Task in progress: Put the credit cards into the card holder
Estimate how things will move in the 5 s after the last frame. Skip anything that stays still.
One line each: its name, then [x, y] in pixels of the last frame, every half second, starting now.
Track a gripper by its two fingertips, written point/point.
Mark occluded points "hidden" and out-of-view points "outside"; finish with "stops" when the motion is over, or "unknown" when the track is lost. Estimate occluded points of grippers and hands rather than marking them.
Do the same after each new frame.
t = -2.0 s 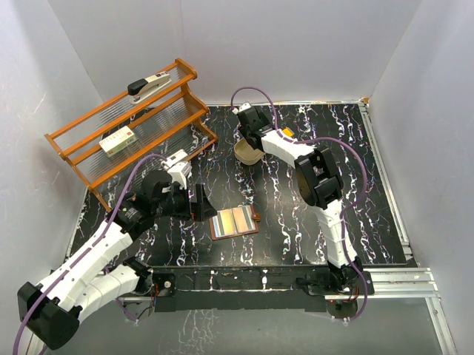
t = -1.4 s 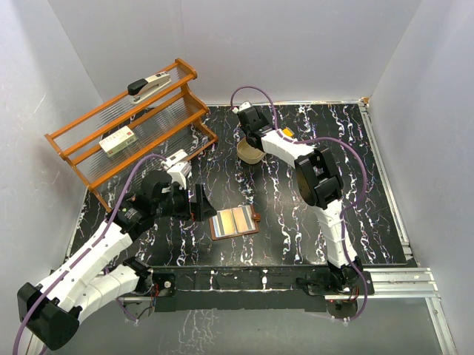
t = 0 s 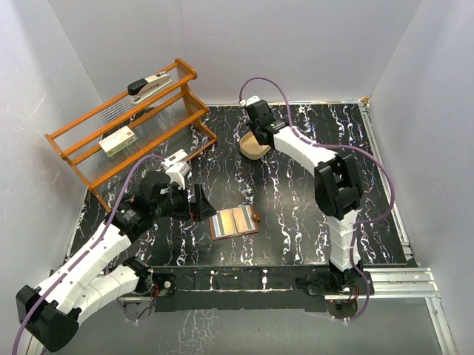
orange credit card with black stripe: hidden hidden [239, 190] [236, 192] [232, 201] [225, 214] [226, 221] [227, 223] [227, 227] stops
robot's left gripper: [194, 209]/[216, 211] [201, 211]/[217, 207] [220, 196]/[225, 191] [226, 190]/[227, 187] [225, 192]/[226, 192] [218, 206]/[218, 206] [219, 213]/[220, 213] [221, 217]/[222, 216] [223, 218]/[224, 217] [225, 217]/[226, 217] [218, 223]/[219, 222]
robot's right gripper: [266, 137]/[267, 136] [261, 159]/[263, 159] [244, 186]/[245, 186] [239, 195]/[239, 195] [236, 200]/[240, 202] [248, 202]/[261, 203] [247, 211]/[262, 209] [248, 218]/[256, 216] [253, 222]/[261, 219] [247, 220]/[257, 217] [239, 221]/[248, 216]

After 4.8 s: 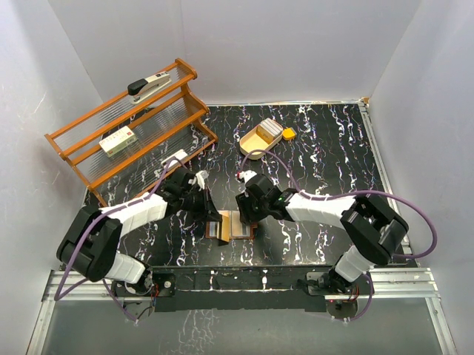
robot's left gripper: [221, 220]/[222, 219] [220, 217]/[221, 217] [221, 216]/[222, 216] [222, 217]/[223, 216] [221, 219]/[222, 218] [221, 219]/[222, 219] [222, 217]/[223, 216] [222, 216]/[223, 216] [219, 216]/[225, 212] [213, 217]/[222, 212] [211, 217]/[221, 212]

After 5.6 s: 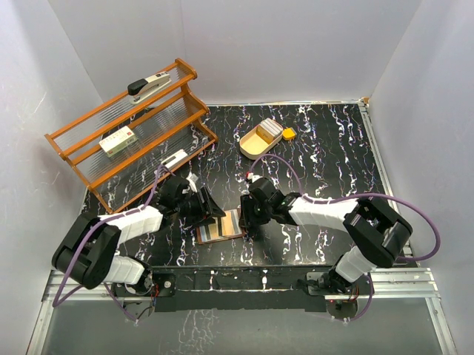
orange credit card with black stripe: [226, 226] [230, 226] [234, 226] stops
robot's left gripper: [215, 221]/[225, 214] [223, 223]/[232, 217] [231, 220]/[241, 214] [216, 217]/[228, 211] [204, 218]/[213, 209] [207, 221]/[214, 213] [208, 220]/[215, 213] [206, 222]/[214, 214] [205, 222]/[213, 214] [208, 219]/[216, 211] [211, 217]/[217, 211]
robot's right gripper: [240, 224]/[247, 222] [242, 225]/[248, 225] [251, 226]/[257, 226] [244, 221]/[255, 221] [224, 222]/[235, 221] [222, 225]/[228, 225] stops

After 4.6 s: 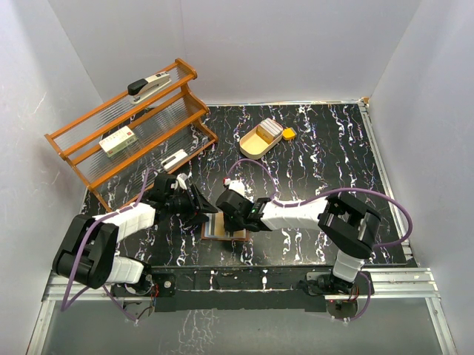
robot's left gripper: [209, 218]/[217, 211] [212, 217]/[218, 210] [217, 218]/[223, 210] [226, 222]/[233, 215] [220, 215]/[229, 208] [203, 208]/[224, 203] [194, 203]/[216, 204] stops
robot's right gripper: [225, 226]/[227, 226] [225, 226]/[227, 225] [225, 224]/[230, 223] [239, 208]/[247, 206] [251, 192]/[262, 190] [264, 153]/[277, 150] [264, 134]/[278, 129] [262, 131]/[275, 124] [266, 133]/[278, 126] [268, 133]/[275, 128] [269, 131]/[274, 128]

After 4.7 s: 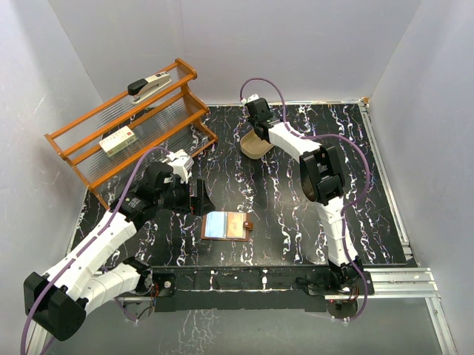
robot's left gripper: [192, 204]/[215, 207] [193, 204]/[215, 207] [192, 204]/[214, 207] [192, 207]/[211, 208] [200, 220]/[204, 219] [201, 231]/[202, 230] [206, 230]/[207, 230] [208, 232]/[209, 232] stops
robot's right gripper: [269, 132]/[275, 128] [269, 129]/[273, 127] [269, 128]/[270, 127] [269, 135]/[271, 134] [253, 179]/[255, 179] [239, 211]/[240, 211] [237, 216]/[239, 216] [241, 222]/[243, 222] stops

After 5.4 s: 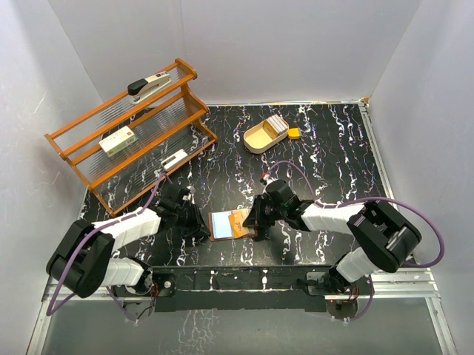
gold credit card: [239, 224] [237, 222] [236, 222] [236, 221] [235, 221] [235, 221] [233, 222] [230, 223] [227, 224] stops
robot's left gripper: [209, 234]/[210, 233] [210, 234]/[211, 234] [211, 234]/[212, 234] [212, 235]/[213, 234] [213, 235]/[214, 234] [213, 235]/[214, 235] [213, 235]/[214, 235] [213, 235]/[214, 235] [212, 236]/[214, 235] [204, 234]/[213, 230] [197, 210]/[219, 205]
robot's right gripper: [243, 224]/[245, 224] [241, 222]/[243, 222] [241, 222]/[243, 222] [241, 219]/[243, 219] [241, 220]/[243, 220] [234, 221]/[240, 222] [235, 219]/[245, 219] [228, 222]/[238, 222] [223, 225]/[233, 224] [226, 223]/[236, 221] [243, 162]/[257, 159]

